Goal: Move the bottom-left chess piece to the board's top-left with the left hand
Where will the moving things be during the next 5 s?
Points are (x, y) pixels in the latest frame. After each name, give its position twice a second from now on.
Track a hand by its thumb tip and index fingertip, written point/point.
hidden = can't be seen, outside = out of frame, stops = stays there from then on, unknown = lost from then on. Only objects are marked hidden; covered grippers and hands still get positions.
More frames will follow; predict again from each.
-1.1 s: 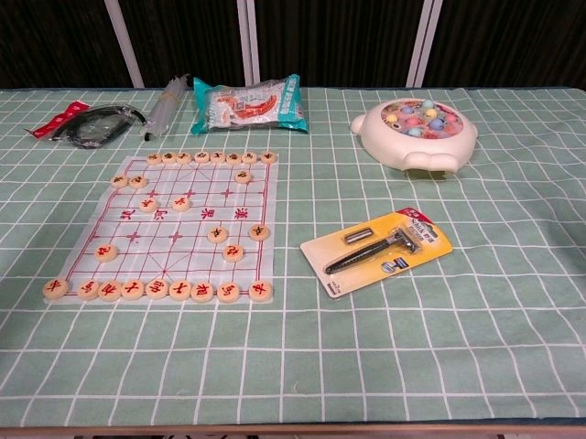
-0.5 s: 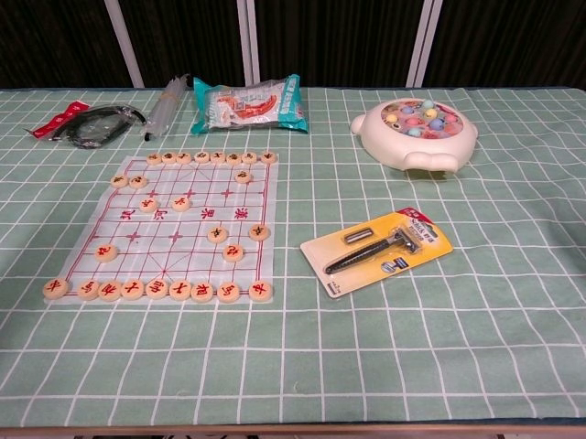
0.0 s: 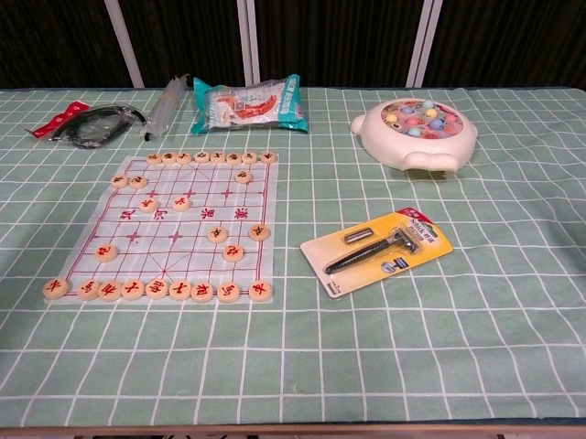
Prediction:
round wooden chess piece with red character: (55, 288) (55, 288) (55, 288) (55, 288) (55, 288) (55, 288) (55, 288) (55, 288) (56, 280) (57, 242) (64, 201)
robot hand with orange fingertips: outside outside outside outside (13, 283)/(33, 253) (35, 293)/(53, 265) (47, 297)/(63, 271) (51, 298)/(64, 275) (52, 290)/(65, 268) (53, 252)/(63, 230) (61, 208)/(69, 190)

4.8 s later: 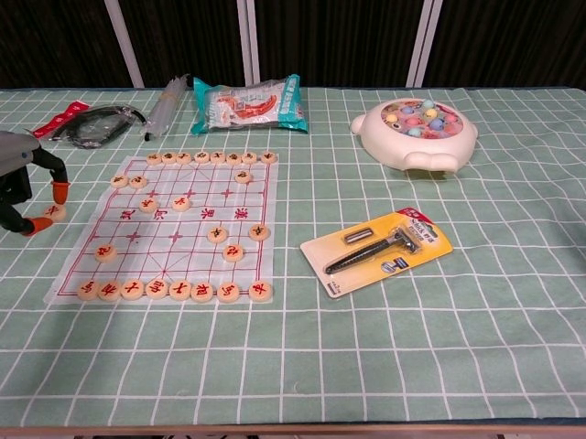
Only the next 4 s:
round wooden chess piece with red character: (54, 214) (79, 181) (97, 165) (112, 169) (115, 174) stops
robot hand with orange fingertips: (50, 221)/(60, 202) (76, 187)/(83, 171) (96, 169)/(103, 155) (110, 174)/(115, 160) (114, 178)/(119, 165) (116, 182)/(124, 163) (117, 184)/(127, 158) (98, 154)/(111, 105) outside

